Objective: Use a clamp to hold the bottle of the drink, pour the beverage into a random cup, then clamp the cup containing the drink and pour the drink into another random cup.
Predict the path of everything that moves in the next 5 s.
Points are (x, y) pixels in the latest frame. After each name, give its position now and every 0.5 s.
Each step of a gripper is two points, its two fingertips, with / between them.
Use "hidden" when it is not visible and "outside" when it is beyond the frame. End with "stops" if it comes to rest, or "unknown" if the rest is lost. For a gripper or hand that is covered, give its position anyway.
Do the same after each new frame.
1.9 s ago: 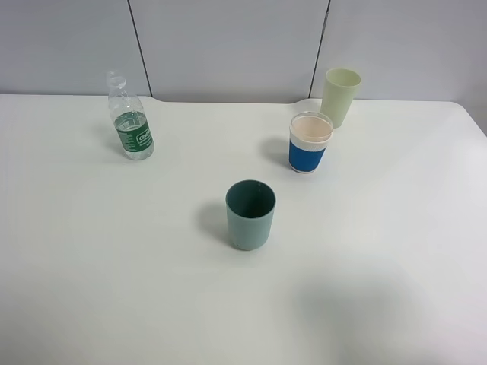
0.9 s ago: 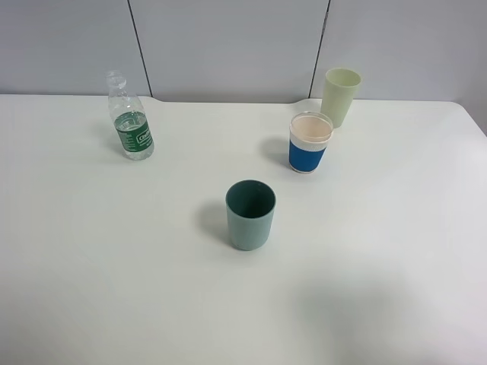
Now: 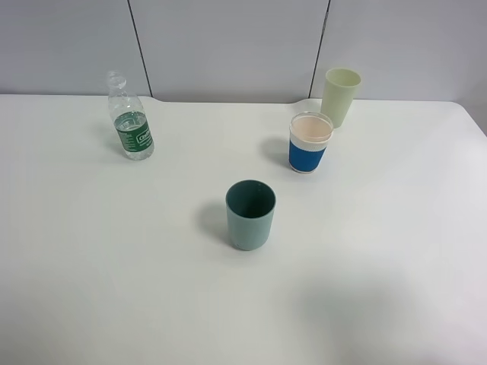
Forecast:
black robot gripper: outside outside outside outside (14, 184)/(0, 167) (54, 176)/(22, 151) (87, 173)/(60, 149) (110, 170)/(90, 152) (130, 162)/(113, 149) (145, 154)/(123, 143) (161, 136)/(124, 124)

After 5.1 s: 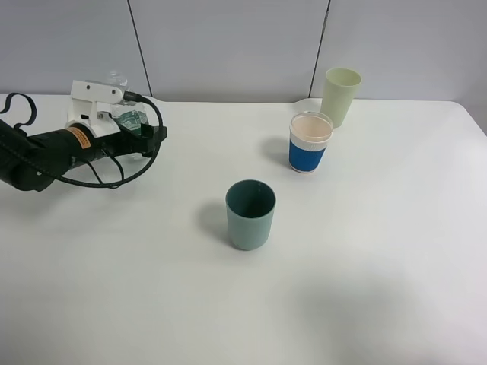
clear plastic bottle with green label: (130, 119) (137, 122) (138, 123) (133, 116) (131, 118) (155, 148) (177, 158) (194, 165) (190, 159) (187, 154) (186, 150)
black robot gripper: (165, 132)/(125, 119) (159, 123)/(128, 116) (160, 122)/(129, 116) (157, 120)/(121, 114) (158, 126)/(122, 111) (174, 169)/(130, 125) (191, 182)/(162, 133) (203, 190)/(188, 139) (196, 183)/(189, 134) (188, 175)/(189, 129) (186, 170)/(191, 126)

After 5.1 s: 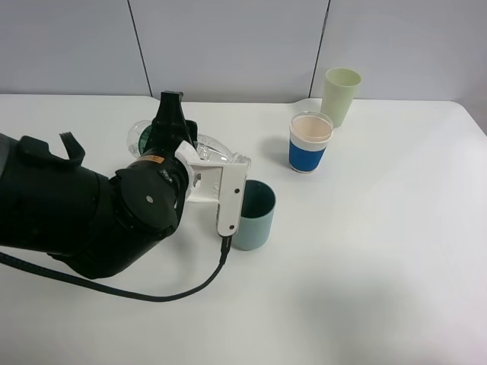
clear plastic bottle with green label: (186, 149) (186, 141) (183, 136) (182, 135) (181, 134) (180, 132) (179, 131) (178, 130) (178, 127) (180, 124) (183, 120)
black robot gripper: (185, 169)/(192, 125) (183, 160)/(195, 118) (180, 154)/(194, 114) (178, 153)/(194, 113) (177, 152)/(193, 112) (175, 151)/(194, 112) (174, 150)/(195, 113) (173, 149)/(195, 111) (173, 146)/(196, 110) (173, 142)/(199, 109) (176, 138)/(205, 107)

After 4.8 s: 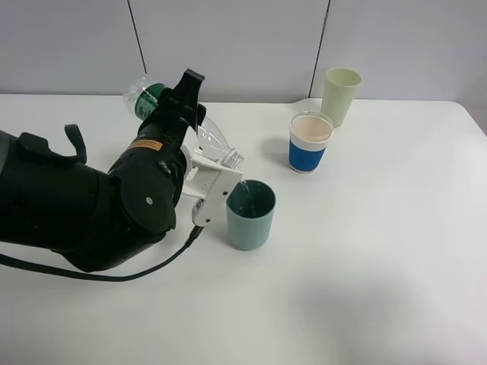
clear plastic bottle with green label: (181, 121) (187, 118) (198, 112) (208, 109) (214, 105) (217, 111) (219, 124) (195, 125) (126, 120) (85, 116) (80, 127)
black robot gripper: (174, 139)/(202, 107) (179, 135)/(210, 106) (188, 125)/(223, 102) (195, 120)/(232, 101) (201, 117)/(241, 101) (205, 122)/(239, 102) (213, 140)/(221, 98) (204, 144)/(185, 103) (155, 132)/(114, 114) (115, 121)/(74, 114) (106, 132)/(67, 126)

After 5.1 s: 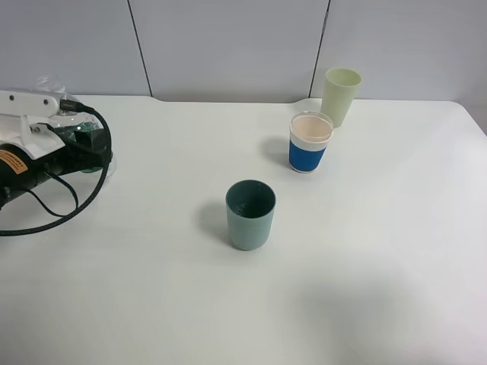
clear plastic bottle with green label: (79, 129) (94, 152) (97, 157) stops
black robot gripper: (105, 134)/(66, 128) (120, 158)/(84, 150) (123, 161)/(87, 154) (116, 158)/(71, 149) (109, 155)/(55, 144) (102, 151)/(39, 139) (77, 109)/(3, 97) outside outside outside outside

